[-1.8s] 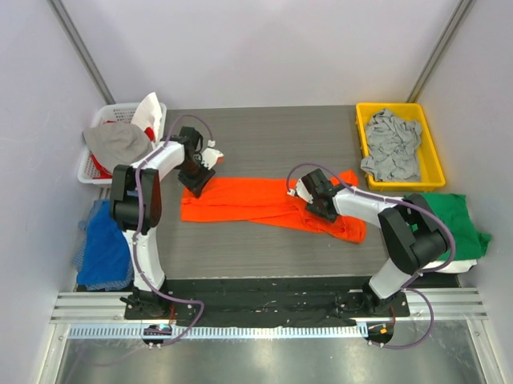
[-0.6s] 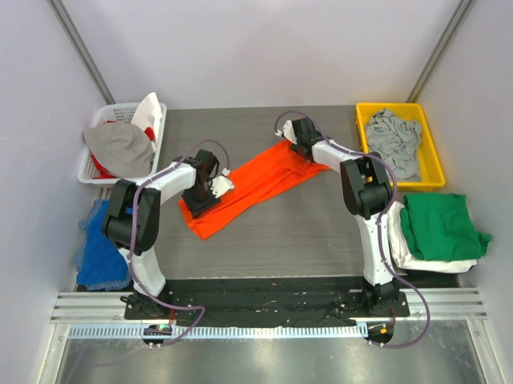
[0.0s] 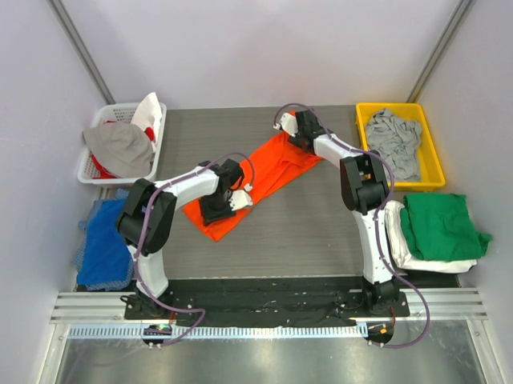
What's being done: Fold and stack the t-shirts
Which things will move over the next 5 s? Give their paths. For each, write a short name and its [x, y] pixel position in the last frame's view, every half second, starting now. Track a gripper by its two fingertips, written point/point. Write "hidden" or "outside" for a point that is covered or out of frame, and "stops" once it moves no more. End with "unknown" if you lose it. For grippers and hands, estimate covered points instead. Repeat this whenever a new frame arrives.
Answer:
orange t-shirt: [252, 181] [252, 182] [252, 182] [252, 181] [253, 178] [259, 175] [268, 179] [274, 183] [277, 185] stops
robot's left gripper: [204, 216]/[206, 225] [211, 208]/[214, 217] [211, 199]/[214, 208] [217, 192]/[220, 203] [217, 197]/[218, 207] [225, 200]/[226, 210] [242, 209]/[241, 219] [264, 218]/[262, 228] [276, 223]/[274, 233] [281, 231]/[279, 242] [284, 224]/[283, 236]
robot's right gripper: [309, 145]/[316, 134] [302, 157]/[308, 144] [307, 148]/[313, 134] [300, 150]/[307, 137] [301, 143]/[308, 131] [300, 134]/[307, 121] [298, 132]/[304, 120] [290, 133]/[296, 120] [282, 132]/[287, 120] [280, 131]/[286, 118] [282, 130]/[291, 114]

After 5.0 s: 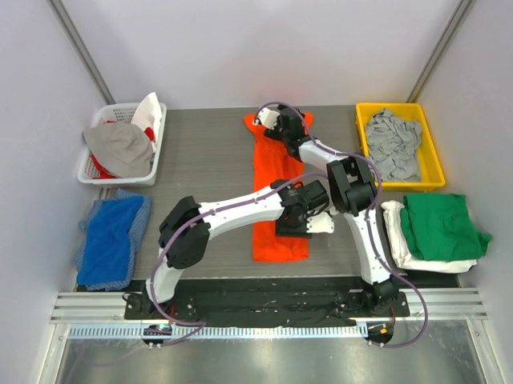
robot's left gripper: [284, 223]/[283, 235] [270, 188]/[277, 210] [238, 189]/[256, 212] [242, 216]/[260, 235] [242, 230]/[260, 247] [248, 239]/[264, 257] [251, 239]/[266, 256] [253, 242]/[264, 255] [252, 242]/[261, 253] [252, 243]/[260, 251] [255, 252]/[259, 257]
robot's right gripper: [282, 129]/[291, 113] [299, 123]/[313, 104] [324, 176]/[342, 156] [310, 232]/[322, 208] [307, 255]/[313, 230] [306, 263]/[312, 239] [304, 262]/[309, 238] [305, 262]/[308, 240] [302, 256]/[303, 239] [301, 252]/[303, 238] [306, 255]/[306, 244]

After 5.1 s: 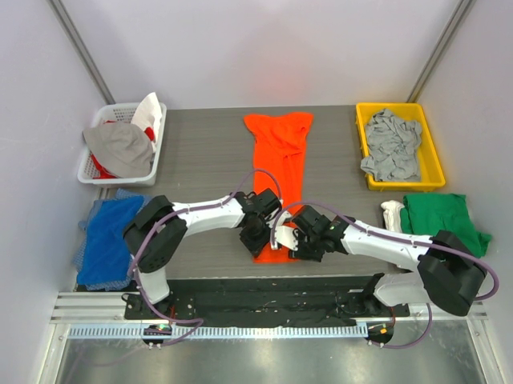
orange t-shirt: [279, 186] [278, 187] [278, 184] [278, 178] [277, 170] [278, 165] [278, 162] stops
robot's left gripper: [256, 255]/[258, 258] [257, 259]/[257, 259] [254, 248]/[254, 248] [252, 234]/[252, 234] [250, 205]/[250, 205] [253, 185]/[253, 185] [255, 175]/[255, 175] [252, 171]/[252, 171] [250, 164]/[254, 167] [255, 161]/[260, 165] [252, 155]/[262, 163]
robot's right gripper: [307, 256]/[307, 245] [308, 252]/[308, 252] [309, 249]/[309, 249] [307, 236]/[307, 236] [300, 206]/[300, 206] [302, 186]/[302, 186] [304, 176]/[304, 176] [301, 172]/[301, 172] [301, 171]/[302, 164] [317, 161]/[320, 153] [318, 166]/[323, 155]

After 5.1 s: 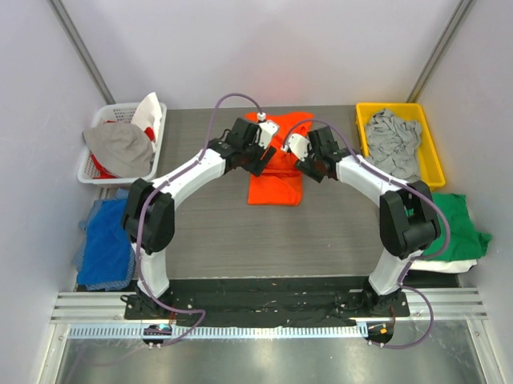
robot's left gripper: [247, 157]/[262, 168] [222, 152]/[240, 159] [218, 153]/[236, 160] [219, 154]/[236, 160] [219, 156]/[236, 162] [223, 162]/[239, 168] [238, 177]/[253, 186] [240, 193]/[254, 201] [243, 196]/[256, 203] [247, 195]/[260, 202] [247, 194]/[260, 201]
robot's right gripper: [315, 173]/[323, 159] [297, 173]/[305, 160] [289, 172]/[296, 161] [289, 170]/[296, 159] [296, 168]/[302, 156] [296, 164]/[304, 152] [298, 181]/[308, 166] [300, 207]/[307, 193] [297, 210]/[303, 197] [295, 208]/[300, 198] [296, 202]/[297, 198]

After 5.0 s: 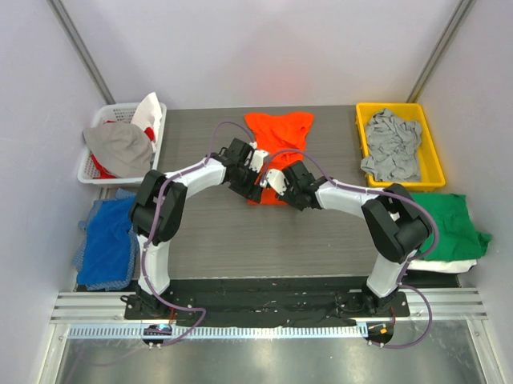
orange t-shirt: [277, 158] [277, 158] [277, 158] [277, 158] [276, 158] [276, 159] [275, 163] [276, 168] [272, 181] [269, 190] [269, 184]
robot's left gripper: [247, 194]/[260, 202] [252, 196]/[261, 201] [251, 197]/[259, 202] [249, 198]/[257, 203] [253, 203]/[255, 204] [254, 206]/[255, 206] [254, 208]/[254, 208] [253, 214]/[253, 214] [252, 231]/[253, 231] [249, 240]/[249, 240] [250, 211]/[250, 211]
robot's right gripper: [295, 203]/[298, 198] [296, 199]/[296, 199] [297, 199]/[297, 199] [297, 199]/[297, 199] [298, 199]/[298, 199] [301, 200]/[301, 200] [305, 203]/[305, 203] [305, 212]/[305, 212] [299, 224]/[299, 224] [299, 230]/[299, 230] [302, 214]/[302, 214]

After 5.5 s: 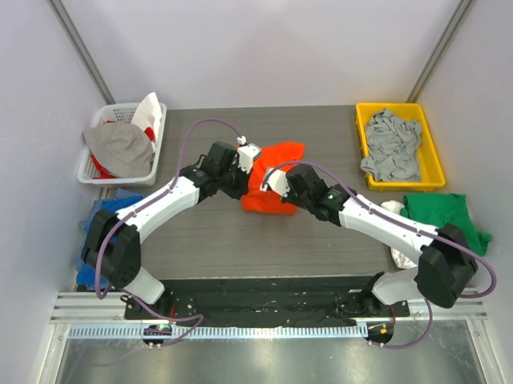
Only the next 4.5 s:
orange t-shirt: [269, 178] [270, 174] [269, 168] [268, 159] [270, 154] stops
robot's left gripper: [246, 190]/[246, 190] [247, 169]/[248, 169] [247, 147]/[248, 148] [250, 140]/[250, 140] [240, 122]/[247, 125] [240, 133]/[247, 136] [239, 132]/[250, 138] [238, 131]/[255, 139] [240, 136]/[256, 145] [240, 145]/[256, 154]
robot's right gripper: [302, 191]/[302, 191] [300, 169]/[300, 169] [299, 152]/[299, 152] [300, 147]/[300, 147] [304, 142]/[306, 140] [303, 147]/[311, 135] [307, 149]/[321, 135] [308, 151]/[329, 145] [298, 157]/[315, 159] [290, 150]/[304, 154]

